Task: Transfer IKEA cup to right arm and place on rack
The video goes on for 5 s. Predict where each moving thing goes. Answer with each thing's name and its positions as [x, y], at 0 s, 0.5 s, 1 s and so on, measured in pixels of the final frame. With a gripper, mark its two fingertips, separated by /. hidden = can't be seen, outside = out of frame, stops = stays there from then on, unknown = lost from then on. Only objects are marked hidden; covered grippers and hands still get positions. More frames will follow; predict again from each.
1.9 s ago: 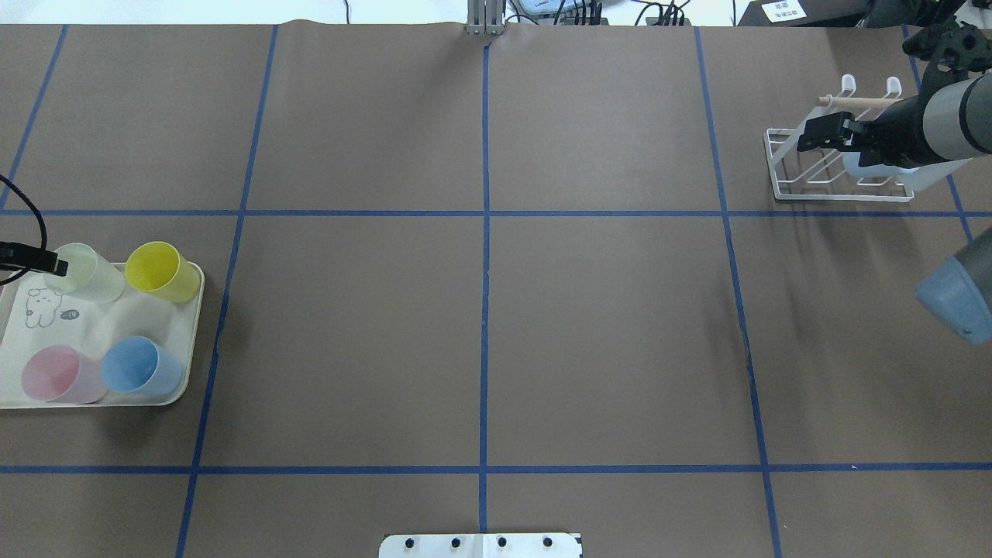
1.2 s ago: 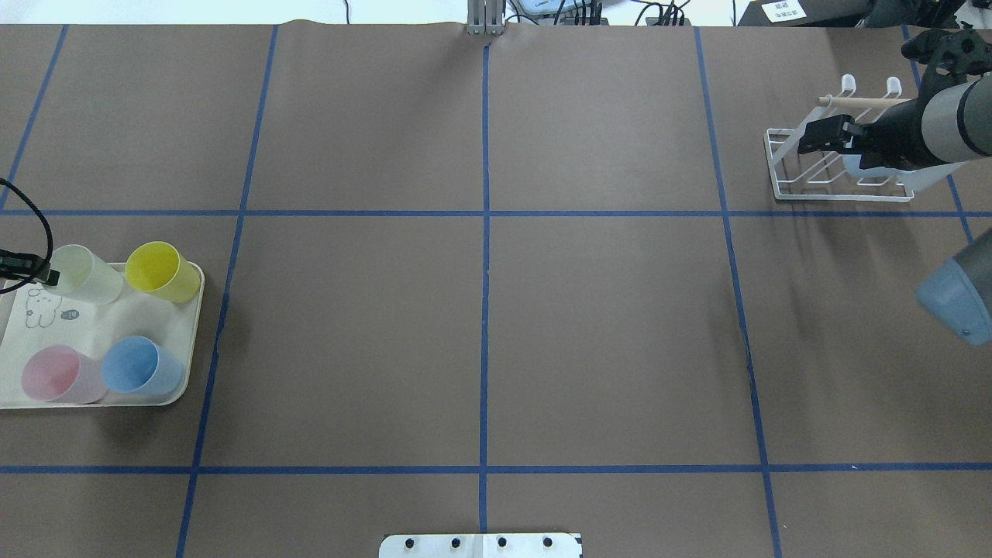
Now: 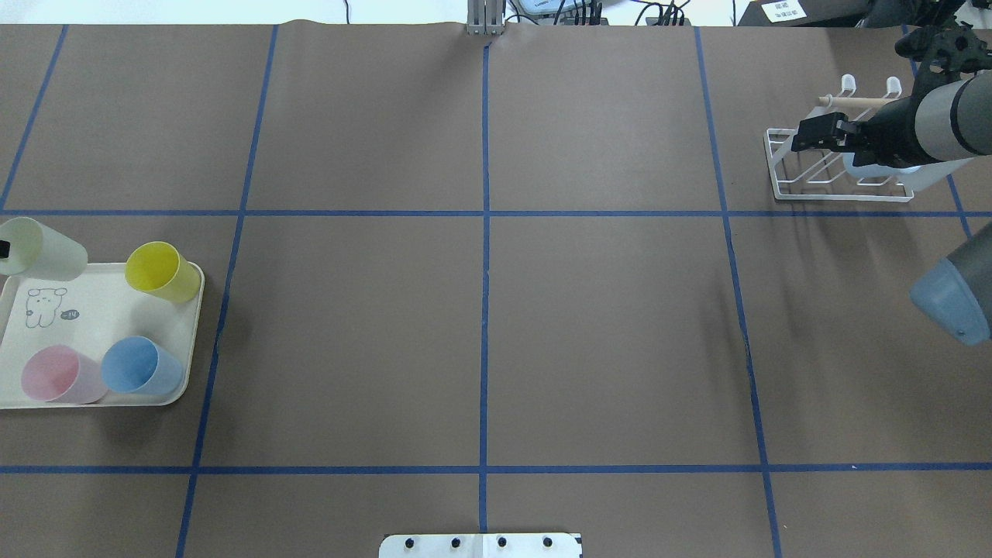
white cup: [42, 250] [179, 151] [326, 139] [444, 144] [485, 141] [527, 138] [552, 140] [569, 141] [574, 142] [574, 137] [575, 133]
robot's left gripper: [16, 232]/[17, 232] [138, 153]/[140, 151] [343, 165]/[344, 163] [436, 174]/[436, 172] [495, 162]/[496, 160] [514, 159]/[515, 157] [528, 173]/[528, 171] [541, 175]/[542, 173] [543, 176]/[543, 174] [543, 177]/[546, 164] [519, 191]/[535, 123]
robot's right gripper: [789, 146]/[846, 159] [738, 147]/[786, 173] [667, 131]/[701, 179] [638, 100]/[652, 173] [615, 63]/[612, 153] [594, 71]/[590, 160] [591, 74]/[587, 163] [586, 78]/[582, 167] [580, 87]/[576, 159] [577, 88]/[574, 152] [581, 86]/[578, 149]

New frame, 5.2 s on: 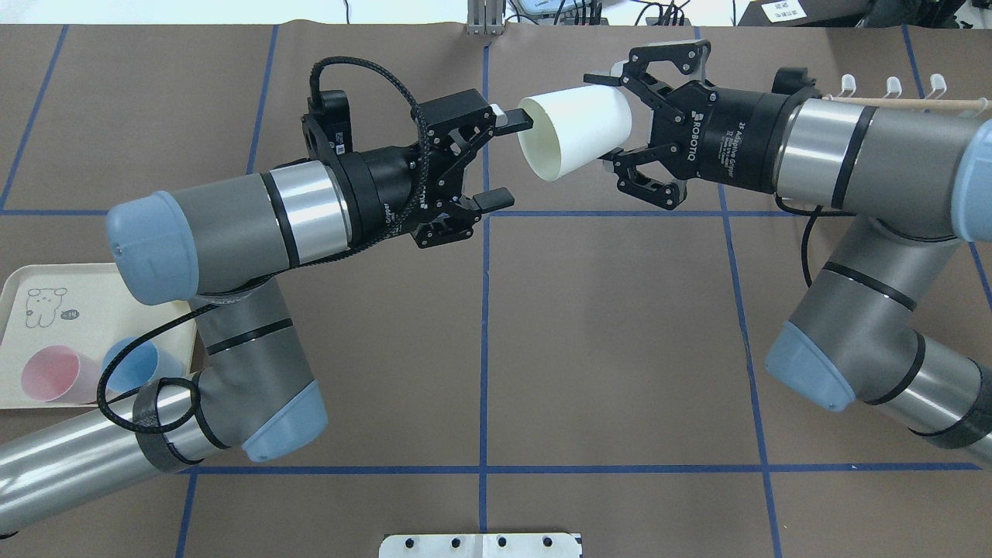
white cup: [575, 130] [671, 117] [767, 104] [842, 96] [857, 112] [866, 126] [869, 135] [866, 144] [853, 153] [841, 162] [840, 163]
robot's left gripper: [500, 190]/[516, 122] [478, 188]/[494, 124] [471, 189]/[488, 127] [470, 190]/[486, 128] [469, 190]/[486, 129] [469, 190]/[486, 128] [469, 190]/[486, 128] [464, 184]/[481, 123] [375, 158]/[406, 114] [208, 175]/[253, 154] [57, 262]/[124, 261]
robot's right gripper: [597, 76]/[594, 138] [693, 80]/[703, 124] [800, 56]/[828, 83] [861, 46]/[900, 67] [867, 64]/[907, 84] [876, 76]/[916, 95] [876, 89]/[916, 107] [864, 94]/[919, 119] [832, 95]/[886, 121] [793, 114]/[843, 142] [754, 138]/[803, 164]

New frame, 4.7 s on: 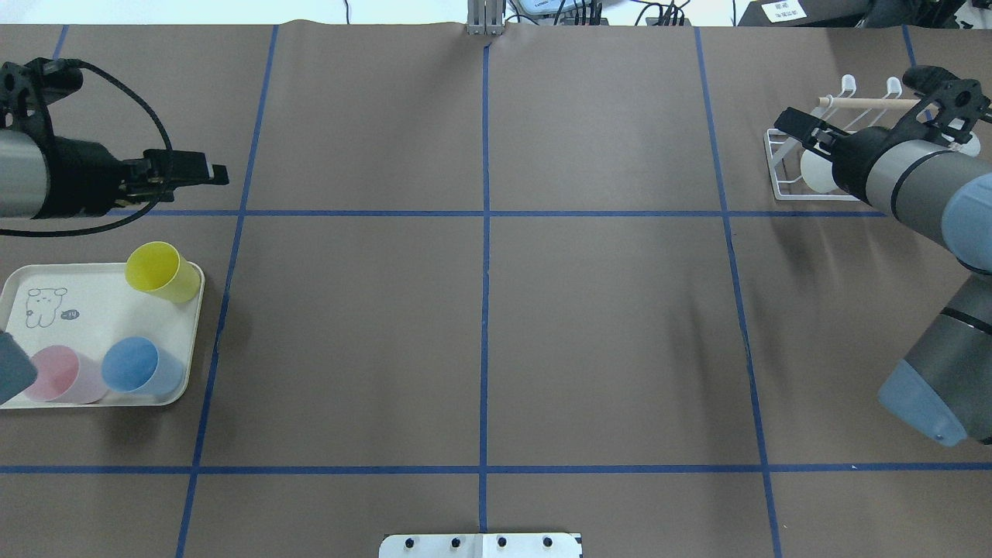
pink cup: [64, 375] [64, 375] [64, 375] [64, 375] [64, 375] [45, 365] [16, 349] [15, 321] [146, 203] [337, 142] [417, 137]
robot's left gripper: [160, 199]/[212, 186] [23, 292]/[93, 294] [3, 347]/[70, 347] outside/[60, 370] outside/[59, 378] [35, 397]/[41, 396] outside outside [121, 214]/[124, 213] [336, 173]/[339, 171] [401, 153]/[403, 150]
robot's right gripper: [779, 121]/[829, 149] [743, 147]/[793, 173] [722, 166]/[772, 191] [713, 174]/[762, 197] [710, 174]/[759, 197] [710, 174]/[760, 197] [709, 176]/[759, 199] [698, 172]/[747, 195] [650, 161]/[695, 192] [562, 159]/[600, 207] [511, 150]/[533, 220]

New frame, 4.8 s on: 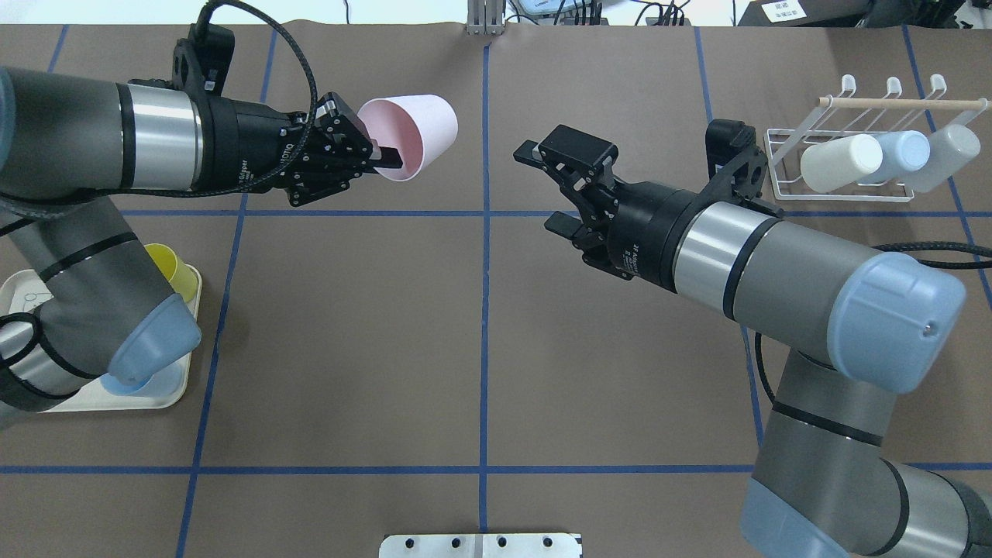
pink cup: [408, 135] [431, 141] [453, 150] [463, 163] [471, 178] [474, 187] [473, 189] [530, 147] [633, 75] [723, 30] [795, 23]
robot's left gripper: [393, 163]/[395, 161] [412, 157]/[414, 154] [445, 182]/[446, 179] [452, 192]/[454, 189] [461, 208]/[462, 205] [463, 222]/[465, 218] [448, 236]/[466, 199] [400, 211]/[422, 158] [378, 187]/[401, 134] stops
robot's right gripper: [525, 154]/[554, 216] [496, 139]/[508, 220] [492, 125]/[496, 211] [494, 121]/[497, 208] [494, 121]/[497, 208] [490, 128]/[493, 200] [488, 132]/[491, 193] [531, 98]/[540, 152] [641, 24]/[668, 61] outside/[779, 3] outside

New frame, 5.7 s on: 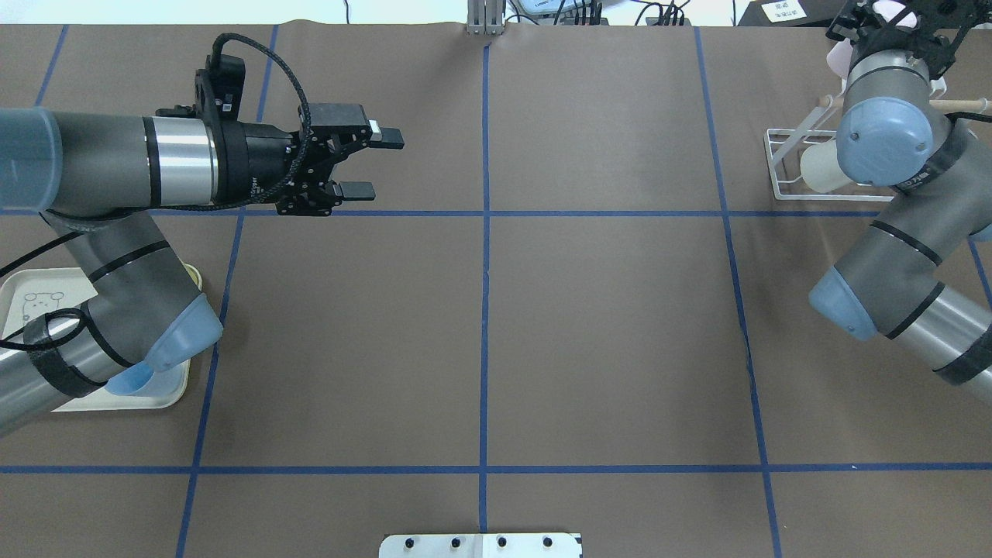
pink cup: [854, 54] [859, 64] [856, 71] [854, 76] [853, 80] [846, 92] [838, 99] stops
robot's left gripper: [374, 188]/[400, 142] [374, 188]/[400, 141] [375, 187]/[401, 140] [375, 186]/[401, 139] [375, 185]/[400, 138] [374, 185]/[399, 137] [369, 182]/[394, 135] [282, 156]/[308, 118] [162, 161]/[201, 146] [75, 210]/[129, 208] [85, 268]/[142, 266]
robot's right gripper: [870, 6]/[915, 23] [873, 19]/[917, 35] [867, 23]/[910, 38] [870, 23]/[914, 38] [865, 30]/[908, 44] [859, 43]/[903, 57] [840, 33]/[902, 54] [816, 27]/[878, 51] [758, 83]/[819, 104] [708, 134]/[767, 151] [692, 157]/[750, 173]

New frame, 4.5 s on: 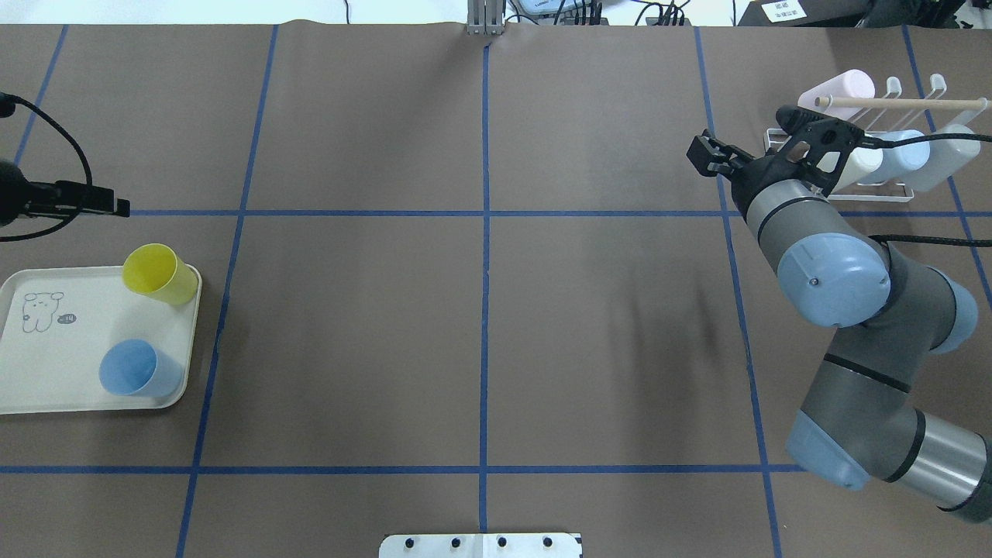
yellow cup: [160, 274] [160, 274] [161, 277] [149, 264] [219, 228] [312, 188] [388, 186] [422, 217] [440, 241] [452, 248] [457, 246]
robot's left gripper: [74, 212]/[129, 210] [85, 269]/[142, 268] [111, 290]/[161, 290] [133, 280]/[137, 279] [138, 202]/[140, 201] [266, 170]/[267, 168] [392, 213]/[393, 211] [412, 235]/[413, 233] [438, 261]/[439, 259] [450, 270]/[450, 268] [455, 268]/[454, 266]
robot's right gripper: [707, 135]/[766, 152] [692, 157]/[750, 173] [691, 164]/[748, 180] [689, 167]/[747, 182] [675, 172]/[732, 188] [611, 202]/[664, 227] [542, 213]/[584, 257] [497, 193]/[528, 259] [477, 186]/[508, 258] [475, 186]/[499, 264] [474, 184]/[489, 263]

